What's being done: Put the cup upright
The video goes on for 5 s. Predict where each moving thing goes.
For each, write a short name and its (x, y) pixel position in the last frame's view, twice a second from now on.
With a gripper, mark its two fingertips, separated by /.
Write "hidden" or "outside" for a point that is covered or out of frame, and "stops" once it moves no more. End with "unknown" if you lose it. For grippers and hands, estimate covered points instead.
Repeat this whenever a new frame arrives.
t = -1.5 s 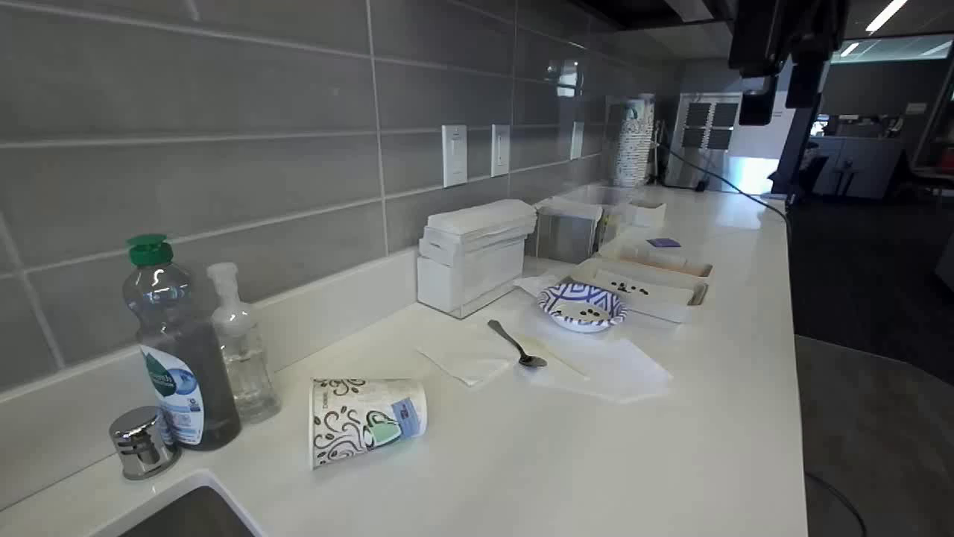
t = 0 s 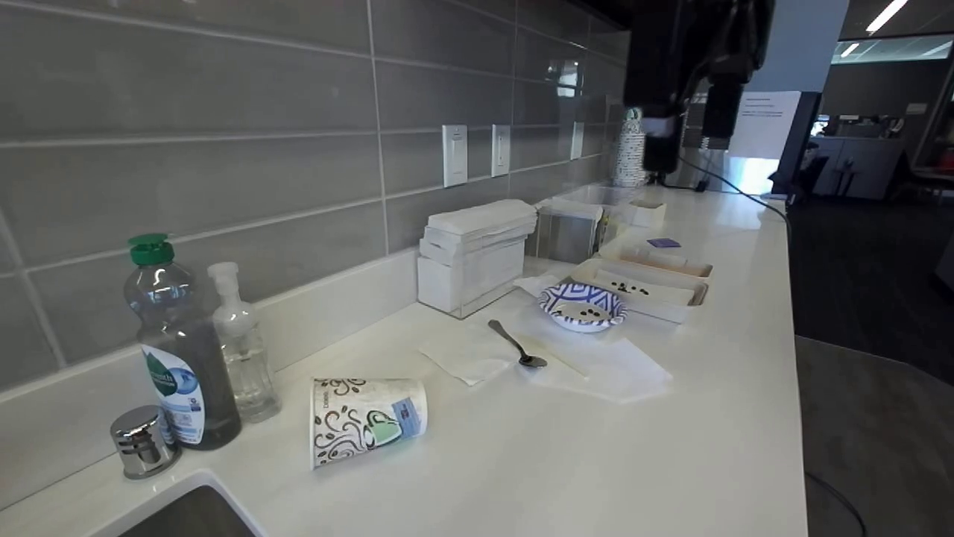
patterned paper cup: (368, 421) (368, 421) (368, 421) (368, 421) (368, 421) (368, 421) (368, 421) (368, 421) (370, 408) (374, 385) (377, 349)
gripper: (712, 137)/(660, 170) (591, 196)/(520, 243) (495, 261)/(414, 310) (443, 286)/(354, 338) (441, 285)/(352, 335) (403, 332)/(316, 382) (372, 347)/(297, 389) (354, 368)/(305, 396) (357, 379)/(339, 391) (381, 344)/(378, 346) (402, 293)/(398, 295)

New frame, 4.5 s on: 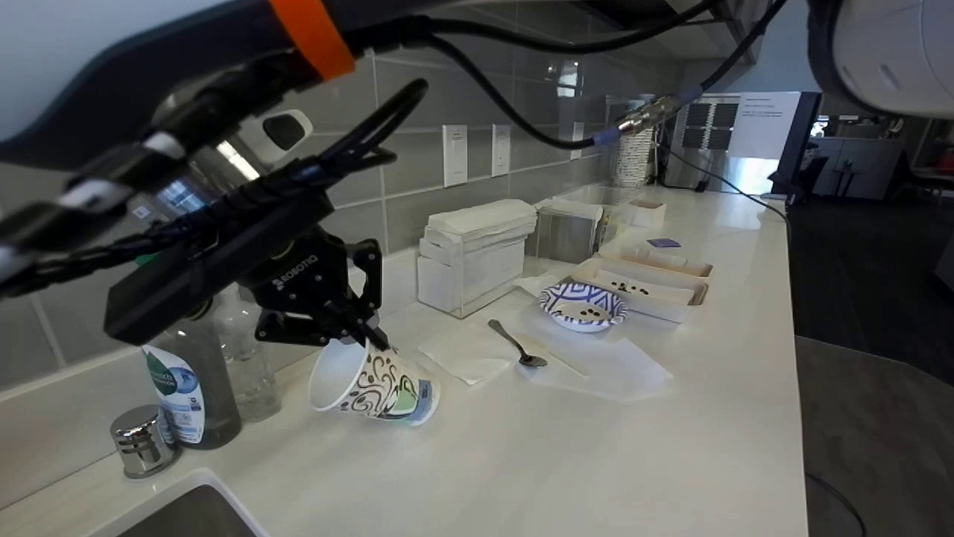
patterned paper cup: (374, 383) (377, 347) (380, 310) (359, 319) (392, 314) (426, 321) (420, 321) (439, 339) (464, 359) (485, 362) (498, 362)
gripper: (383, 341)/(380, 344) (404, 290)/(400, 292) (404, 275)/(401, 276) (382, 291)/(379, 291) (431, 283)/(427, 283) (463, 293)/(460, 292) (453, 292)/(450, 292) (472, 309)/(469, 308) (495, 329)/(492, 329) (514, 329)/(511, 329) (530, 325)/(507, 331)

